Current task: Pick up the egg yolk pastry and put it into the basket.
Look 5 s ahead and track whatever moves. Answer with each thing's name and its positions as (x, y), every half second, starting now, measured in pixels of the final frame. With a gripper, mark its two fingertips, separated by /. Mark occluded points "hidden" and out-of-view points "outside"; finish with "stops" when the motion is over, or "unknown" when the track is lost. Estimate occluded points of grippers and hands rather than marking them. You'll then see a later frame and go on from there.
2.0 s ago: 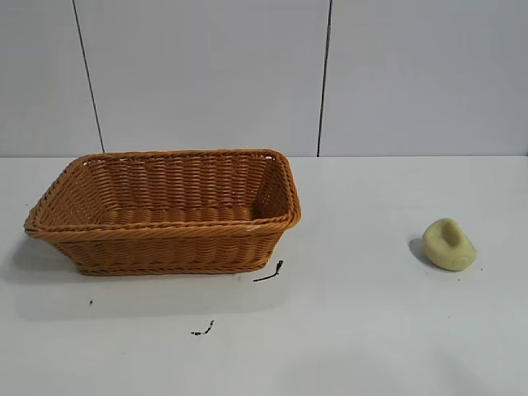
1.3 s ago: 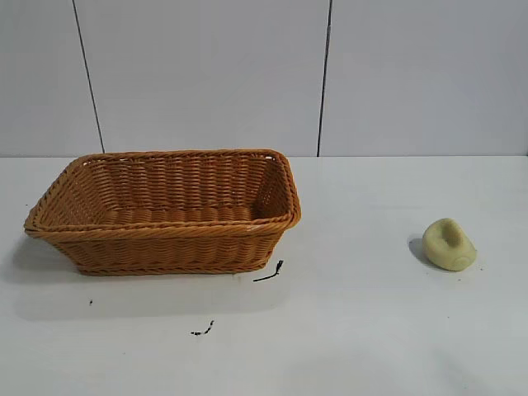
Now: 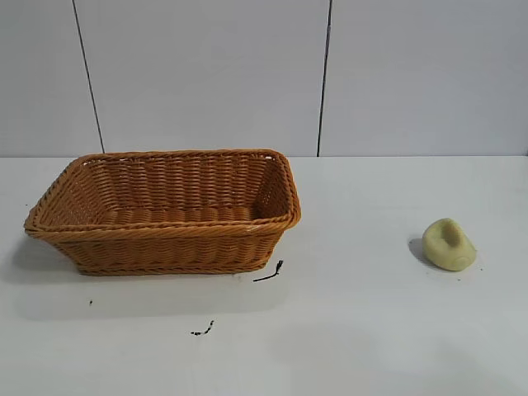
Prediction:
pale yellow egg yolk pastry: (449, 245) (449, 245) (449, 245) (449, 245) (449, 245) (449, 245) (449, 245) (452, 243) (456, 209) (418, 118) (275, 90)
robot's right gripper: outside outside (494, 164)/outside (418, 216)/(462, 212) (417, 243)/(461, 238) (433, 235)/(478, 234) (423, 254)/(468, 255) (436, 260)/(457, 260) (446, 228)/(458, 228) (422, 126)/(434, 126) (265, 101)/(276, 101)

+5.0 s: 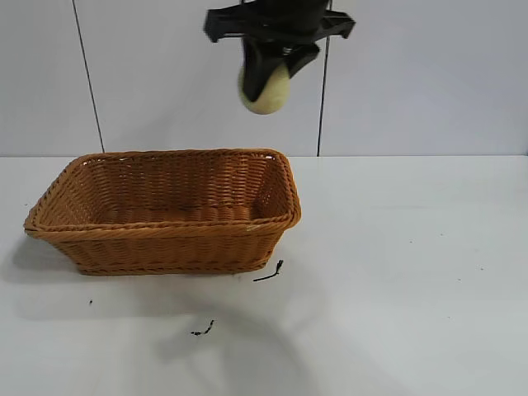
pale yellow egg yolk pastry: (264, 87) (184, 176) (180, 218) stops
robot's right gripper: (250, 103)/(262, 102) (170, 189)/(181, 187) (158, 214)/(194, 204) (179, 139)/(220, 134) (332, 124)/(368, 121) (402, 122)/(440, 122) (461, 149)/(510, 148) outside outside stops

